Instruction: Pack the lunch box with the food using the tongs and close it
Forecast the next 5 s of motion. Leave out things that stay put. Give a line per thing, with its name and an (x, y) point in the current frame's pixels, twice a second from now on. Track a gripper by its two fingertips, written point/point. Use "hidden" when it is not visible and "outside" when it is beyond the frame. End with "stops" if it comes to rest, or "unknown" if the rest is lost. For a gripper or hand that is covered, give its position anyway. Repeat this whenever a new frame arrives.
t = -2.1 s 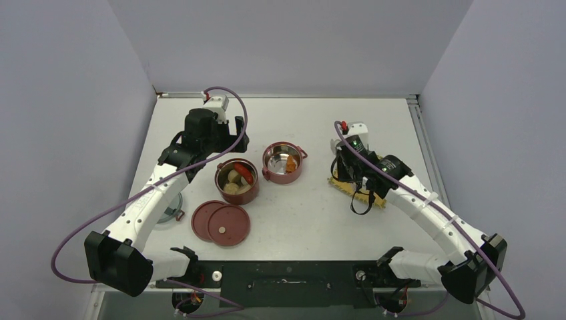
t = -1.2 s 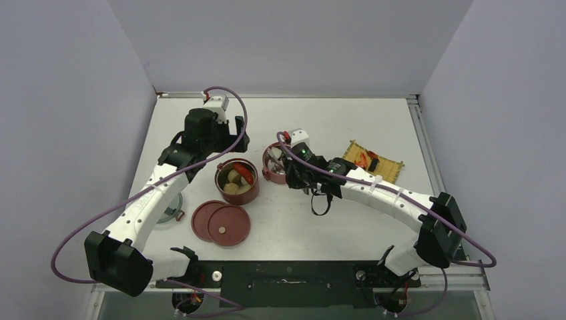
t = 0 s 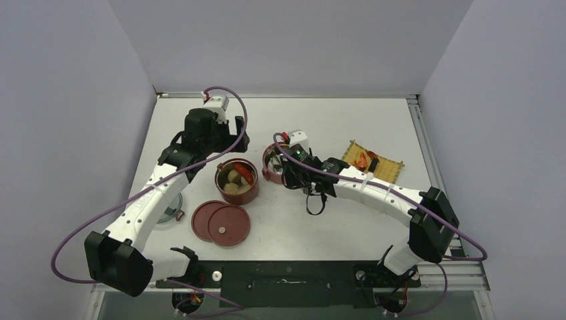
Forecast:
metal tongs: (291, 174) (318, 168) (372, 164) (381, 171) (380, 172) (380, 172) (380, 172) (376, 170) (340, 160) (291, 177) (286, 177)
dark seaweed-colored food piece: (373, 164) (373, 164) hidden hidden hidden hidden hidden hidden (334, 141) hidden hidden
robot's right gripper: (288, 176)/(298, 173) (302, 168)/(313, 166) (365, 160)/(377, 162) (372, 172)/(384, 174) (373, 175)/(382, 177) (373, 175)/(381, 177) (374, 176)/(380, 177) (375, 174)/(380, 175) (337, 164)/(343, 164) (291, 174)/(296, 171) (293, 172)/(298, 170)

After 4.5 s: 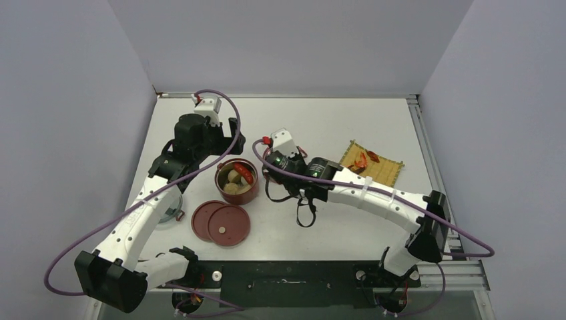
metal tongs: (287, 179) (286, 177) (285, 175) (289, 171) (292, 170) (298, 168) (335, 165) (363, 172) (367, 181) (366, 183) (362, 184)
robot's right gripper: (290, 174)/(295, 171) (293, 172)/(297, 169) (290, 171)/(294, 168) (293, 171)/(297, 168) (291, 171)/(298, 166) (290, 166)/(298, 161) (327, 158)/(337, 157) (352, 182)/(363, 184) (352, 190)/(362, 192) stops

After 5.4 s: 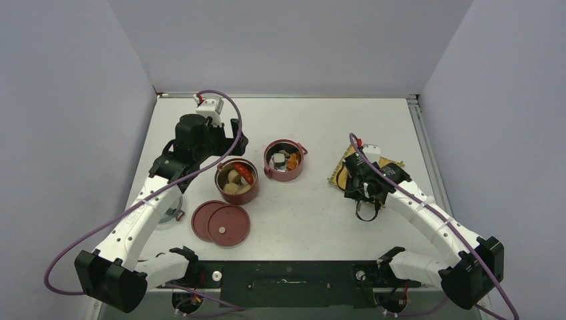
metal tongs: (362, 184) (362, 184) (336, 175) (316, 171) (302, 172) (298, 171) (316, 164) (371, 160) (374, 165) stops
striped bacon piece: hidden hidden (312, 151) (303, 154) (287, 159) (280, 164) stops
robot's right gripper: (350, 193)/(357, 195) (349, 194)/(356, 195) (339, 184)/(345, 185) (304, 171)/(310, 171) (297, 176)/(303, 175) (296, 176)/(305, 174) (313, 166)/(323, 165) (364, 164)/(373, 166) (366, 169)/(374, 171) stops

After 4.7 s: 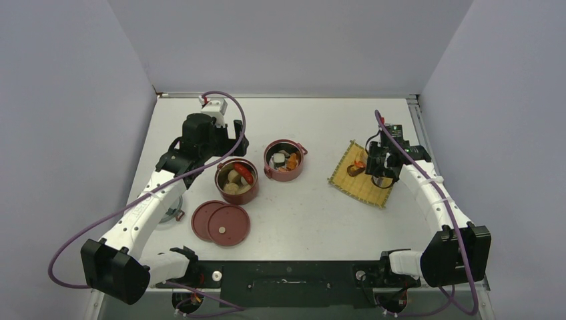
metal tongs: (373, 166) (373, 166) (374, 164) (338, 161) (297, 161) (296, 164) (295, 167) (292, 169) (290, 170) (297, 167) (325, 156)
orange shrimp: (361, 162) (361, 162) (359, 158) (319, 154) (277, 154) (277, 158) (276, 161) stops
robot's right gripper: (368, 171)/(375, 172) (369, 171)/(374, 172) (370, 170)/(375, 171) (334, 158)/(338, 158) (295, 168)/(300, 166) (294, 167)/(298, 165) (290, 172)/(295, 170) (289, 176)/(293, 174) (287, 177)/(294, 174) (290, 173)/(297, 170) (315, 157)/(323, 155)

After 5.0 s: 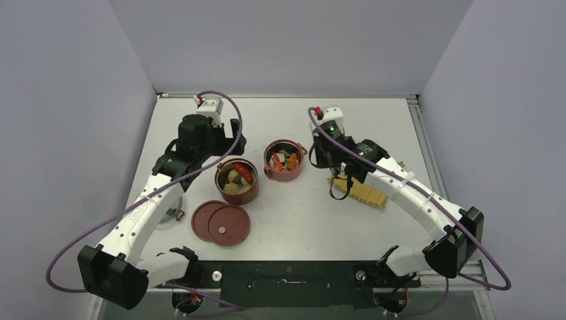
metal tongs: (327, 155) (348, 158) (368, 161) (381, 164) (380, 165) (380, 165) (375, 163) (342, 157) (318, 157) (312, 161) (310, 164)
reddish-brown meat piece: hidden hidden hidden hidden hidden hidden hidden (309, 139) (303, 143) (299, 149) (299, 151)
robot's right gripper: (320, 155)/(328, 154) (371, 156)/(379, 157) (373, 163)/(381, 165) (373, 167)/(381, 168) (373, 170)/(380, 172) (374, 171)/(379, 172) (369, 172)/(375, 172) (349, 157)/(354, 158) (313, 163)/(319, 161) (308, 167)/(313, 166) (306, 170)/(312, 168)

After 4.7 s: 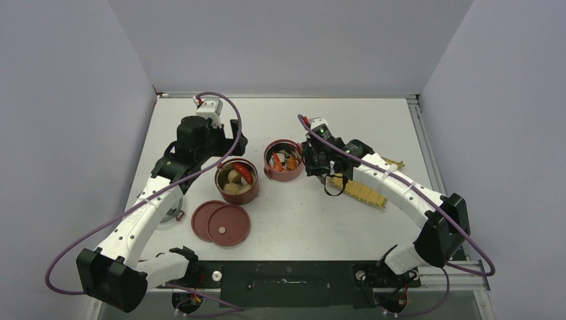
metal tongs: (310, 164) (310, 164) (309, 163) (311, 161) (330, 158) (369, 166) (372, 179) stops
robot's right gripper: (307, 169)/(312, 168) (306, 169)/(312, 168) (306, 169)/(312, 167) (305, 167)/(312, 166) (329, 157)/(337, 156) (362, 173)/(371, 174) (363, 184)/(372, 185) (361, 181)/(368, 183) (361, 182)/(369, 184) (359, 179)/(366, 181) (362, 177)/(369, 179)

